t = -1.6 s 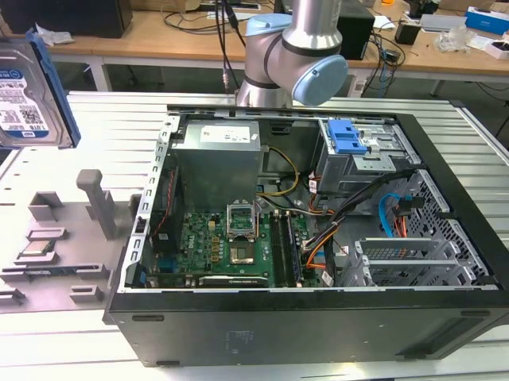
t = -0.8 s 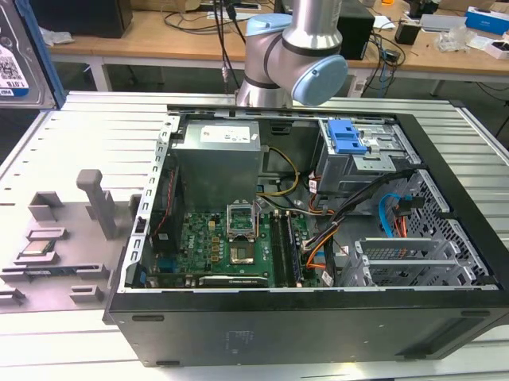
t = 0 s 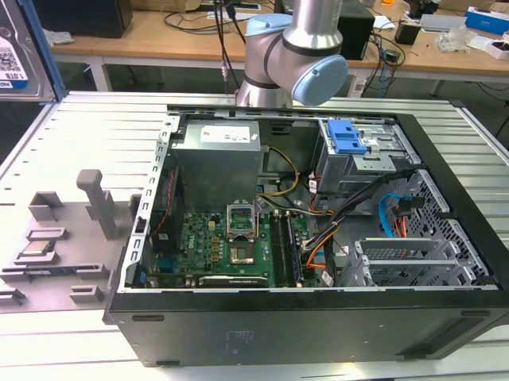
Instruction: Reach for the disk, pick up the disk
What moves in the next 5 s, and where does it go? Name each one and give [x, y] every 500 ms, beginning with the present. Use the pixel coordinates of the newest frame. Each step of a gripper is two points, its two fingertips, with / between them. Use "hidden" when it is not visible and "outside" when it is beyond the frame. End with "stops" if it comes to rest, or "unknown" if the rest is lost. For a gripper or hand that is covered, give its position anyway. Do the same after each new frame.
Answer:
hard disk in blue caddy: [0, 38] [11, 39] [24, 40] [42, 40] [59, 41] [78, 41] [106, 42] [131, 42] [154, 43] [170, 43] [186, 44]
black robot gripper: outside outside outside outside [20, 18]/[32, 8] [41, 19]/[52, 9] [74, 20]/[83, 11] [101, 21]/[109, 12] [126, 22]/[132, 13] [144, 23]/[149, 13] [162, 23]/[167, 14]

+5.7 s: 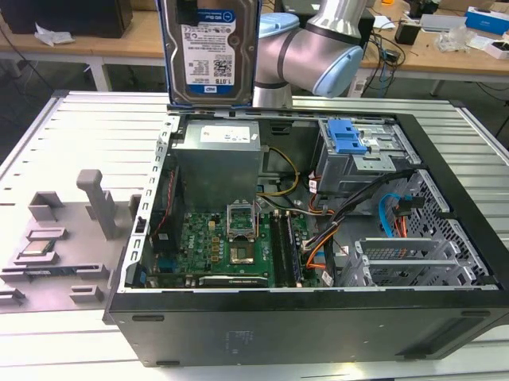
hard disk in blue caddy: [209, 44] [214, 44] [219, 44] [232, 45] [251, 46] [275, 46] [298, 47] [320, 48] [343, 49] [365, 50] [378, 51]
black robot gripper: [188, 24]/[191, 14] [193, 24]/[196, 15] [198, 25]/[201, 15] [212, 25]/[214, 16] [232, 26]/[234, 16] [258, 27]/[258, 17] [282, 28]/[281, 19] [307, 30]/[304, 20] [331, 31]/[328, 21] [355, 32]/[351, 22] [369, 33]/[364, 23]

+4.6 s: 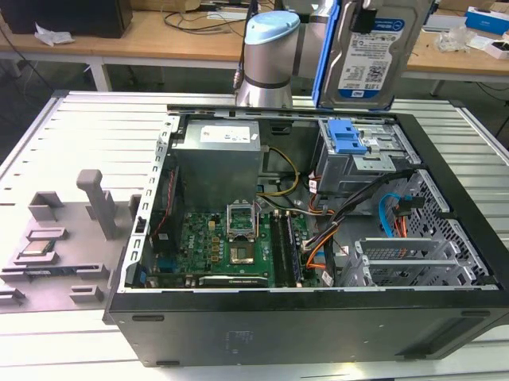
hard disk in blue caddy: [370, 50] [380, 51] [392, 51] [401, 52] [406, 52] [407, 52] [409, 54] [412, 57] [415, 60] [418, 63] [421, 65]
black robot gripper: [360, 33]/[355, 22] [371, 33]/[366, 23] [384, 34]/[378, 24] [393, 34]/[387, 24] [399, 35]/[392, 25] [400, 35]/[393, 25] [401, 36]/[394, 26] [404, 39]/[397, 28] [407, 42]/[399, 31] [410, 46]/[402, 34] [413, 49]/[405, 37]

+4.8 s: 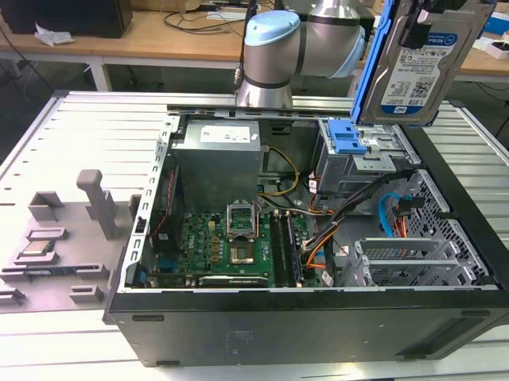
hard disk in blue caddy: [420, 64] [422, 67] [425, 69] [428, 72] [432, 77] [436, 82] [439, 86] [443, 90] [447, 94] [451, 99] [455, 104]
black robot gripper: [412, 48]/[404, 36] [414, 50]/[406, 39] [416, 53]/[408, 41] [419, 56]/[410, 44] [424, 61]/[414, 48] [428, 65]/[418, 52] [431, 70]/[421, 56] [435, 74]/[425, 60] [439, 78]/[429, 63] [444, 82]/[432, 68] [448, 87]/[436, 72]

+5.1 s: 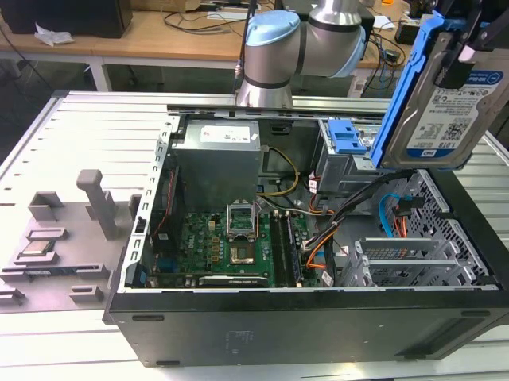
hard disk in blue caddy: [456, 105] [462, 114] [468, 122] [474, 131] [480, 139] [484, 146] [482, 154] [485, 167] [484, 178] [481, 187] [478, 193]
black robot gripper: [449, 88]/[437, 73] [456, 97]/[444, 81] [464, 106]/[451, 89] [472, 115]/[459, 97] [480, 124]/[466, 105] [484, 132]/[469, 113] [483, 141]/[468, 121] [486, 155]/[471, 135] [485, 167]/[470, 147] [481, 176]/[466, 156] [478, 183]/[463, 163]

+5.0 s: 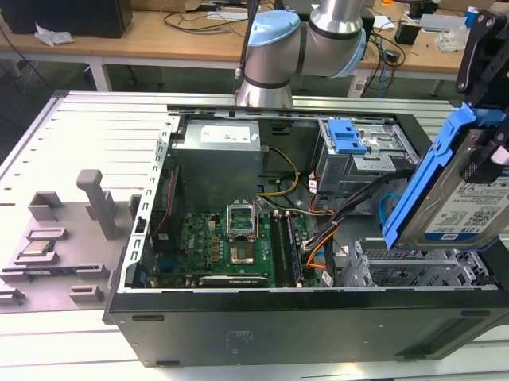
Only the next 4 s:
hard disk in blue caddy: [478, 193] [476, 197] [473, 203] [472, 210] [470, 213] [468, 217] [465, 217] [457, 212] [449, 210]
black robot gripper: [478, 183]/[463, 163] [476, 188]/[461, 168] [474, 193]/[460, 174] [472, 201]/[458, 181] [471, 205]/[456, 185] [468, 209]/[454, 189] [464, 210]/[451, 190] [456, 204]/[443, 185] [447, 203]/[436, 184]

